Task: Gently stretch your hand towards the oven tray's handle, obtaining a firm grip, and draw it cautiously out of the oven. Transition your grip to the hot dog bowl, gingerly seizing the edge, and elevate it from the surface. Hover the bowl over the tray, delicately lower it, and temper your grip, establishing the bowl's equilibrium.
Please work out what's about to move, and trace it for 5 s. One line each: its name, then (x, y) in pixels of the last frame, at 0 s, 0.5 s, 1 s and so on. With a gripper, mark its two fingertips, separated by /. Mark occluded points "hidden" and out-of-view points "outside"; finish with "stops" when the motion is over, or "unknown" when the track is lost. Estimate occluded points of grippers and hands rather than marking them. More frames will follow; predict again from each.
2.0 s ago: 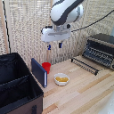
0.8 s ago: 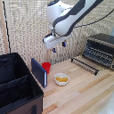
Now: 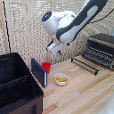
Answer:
gripper: (68, 45)/(61, 52) (71, 43)/(65, 52) (75, 43)/(70, 51) (79, 44)/(75, 52) (84, 46)/(80, 53) (89, 48)/(85, 55) (94, 50)/(89, 57) (96, 50)/(92, 57) (96, 51)/(93, 57) (96, 51)/(95, 53) (96, 51)/(96, 52)

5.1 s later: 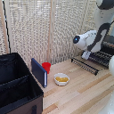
dark metal oven tray: (104, 50) (101, 51) (99, 52) (98, 53) stops
gripper: (95, 51)/(95, 52) (91, 52)/(91, 53) (86, 54)/(86, 55) (85, 53)/(82, 58) (85, 47)/(80, 54) (86, 43)/(79, 50) (83, 42)/(75, 48) (80, 40)/(70, 45) (78, 44)/(68, 48) (78, 55)/(68, 59) (75, 63)/(66, 66)

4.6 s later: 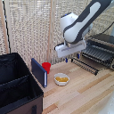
white bowl with hot dog: (62, 79) (62, 79) (62, 79) (62, 79) (62, 78) (63, 78) (64, 76) (67, 71) (67, 63) (65, 54) (65, 48)
gripper: (78, 57)/(68, 61) (75, 64)/(65, 67) (72, 72)/(63, 74) (73, 74)/(65, 77) (73, 75)/(67, 77) (70, 76)/(69, 77) (71, 74)/(70, 74) (75, 66)/(75, 67) (75, 60)/(74, 60) (73, 51)/(72, 51) (72, 45)/(71, 45)

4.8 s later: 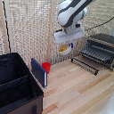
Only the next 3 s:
white bowl with hot dog: (64, 50) (66, 46) (68, 42) (76, 39) (84, 39) (91, 43) (95, 49)
gripper: (72, 47)/(71, 47) (72, 44)/(71, 44) (74, 42)/(73, 42) (82, 39)/(81, 39) (91, 39)/(90, 39) (99, 44)/(99, 44) (104, 51)/(104, 51)

